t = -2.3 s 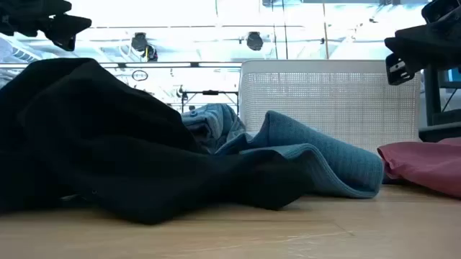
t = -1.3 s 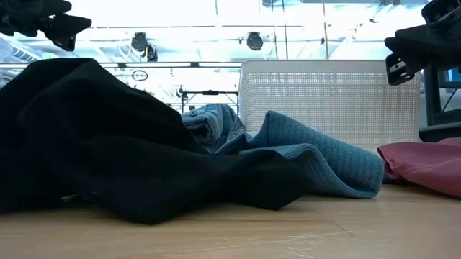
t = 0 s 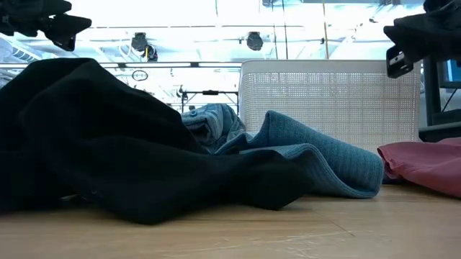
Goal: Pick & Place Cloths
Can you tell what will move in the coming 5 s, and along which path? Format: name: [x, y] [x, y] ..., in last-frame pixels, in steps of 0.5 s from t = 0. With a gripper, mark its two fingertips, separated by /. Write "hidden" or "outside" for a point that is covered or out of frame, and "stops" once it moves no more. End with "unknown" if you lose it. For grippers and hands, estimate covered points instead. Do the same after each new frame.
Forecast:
robot's left gripper: [89, 23]/[67, 8] [89, 23]/[67, 8] [94, 10]/outside outside [97, 2]/outside [112, 52]/[103, 33] [124, 33]/[115, 12] [126, 37]/[119, 18] stops
robot's right gripper: [390, 51]/[383, 56] [380, 31]/[374, 38] [372, 30]/[367, 37] [372, 30]/[368, 37] [375, 24]/[371, 32] [376, 23]/[371, 30] [376, 22]/[371, 30] outside/[380, 2] outside outside outside

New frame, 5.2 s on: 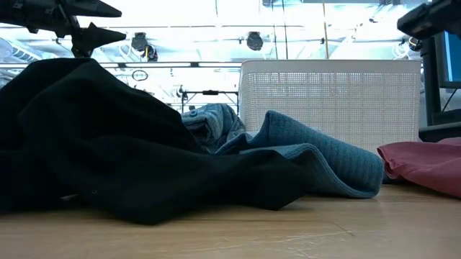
maroon cloth: [429, 165] [429, 165] [429, 165] [429, 166] [435, 164] [437, 133] [397, 66] [323, 6] [249, 14] [241, 4] hidden
robot's left gripper: [126, 37]/[120, 16] [126, 37]/[120, 16] [125, 38]/[120, 17] [126, 37]/[120, 16] [126, 36]/[120, 16] [128, 12]/outside [128, 13]/outside outside outside outside outside
robot's right gripper: outside outside/[460, 108] outside/[444, 153] outside/[458, 196] outside outside outside outside outside outside outside

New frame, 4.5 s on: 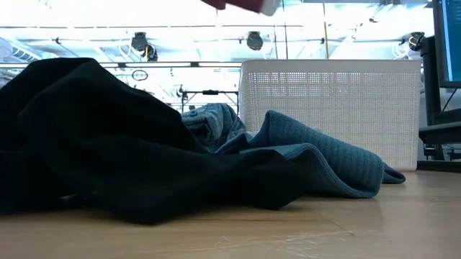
maroon cloth: [241, 4] hidden hidden hidden [246, 3] [237, 2] [219, 3] [196, 5] [173, 7] [150, 33] [134, 61]
robot's left gripper: outside outside outside outside outside outside outside outside outside [155, 11]/[156, 11] [137, 54]/[138, 54]

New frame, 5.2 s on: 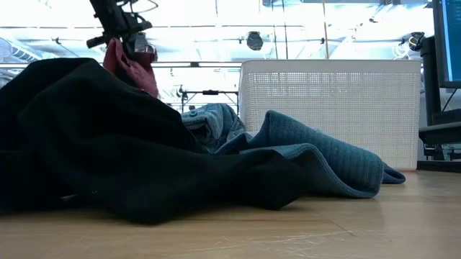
maroon cloth: [130, 70] [117, 91] hidden hidden hidden hidden hidden hidden hidden hidden hidden
robot's left gripper: [135, 65]/[136, 65] [116, 87]/[117, 87] [116, 100]/[118, 100] [113, 110]/[115, 110] [111, 118]/[112, 118] [106, 126]/[107, 127] [103, 126]/[109, 127] [97, 122]/[110, 124] [106, 90]/[115, 88] [146, 38]/[146, 38] outside

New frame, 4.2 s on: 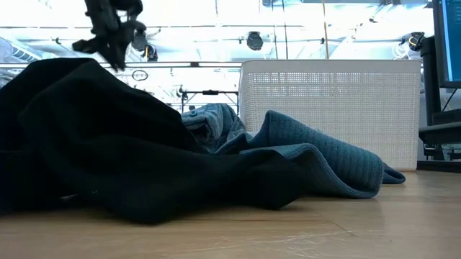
black cloth: [119, 153] [119, 153] [119, 153] [119, 153] [119, 153] [119, 153] [119, 153] [119, 153] [119, 153] [119, 153] [130, 167]
robot's left gripper: [119, 73]/[123, 71] [155, 9]/[155, 8] outside outside outside [35, 15]/[31, 6] [39, 55]/[17, 3] [30, 88]/[7, 44] [30, 90]/[5, 49] [55, 117]/[44, 91] [21, 170]/[16, 168]

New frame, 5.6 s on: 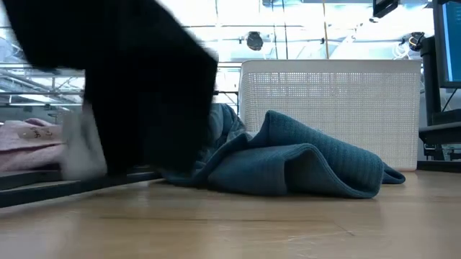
black cloth: [126, 76] hidden hidden hidden hidden hidden [136, 11] [132, 29] [142, 71] [145, 97] [137, 103]
robot's left gripper: [95, 4]/[96, 4] outside outside outside outside outside outside [155, 2]/[155, 2] [159, 53]/[159, 53] [160, 72]/[160, 72] [147, 80]/[147, 80]

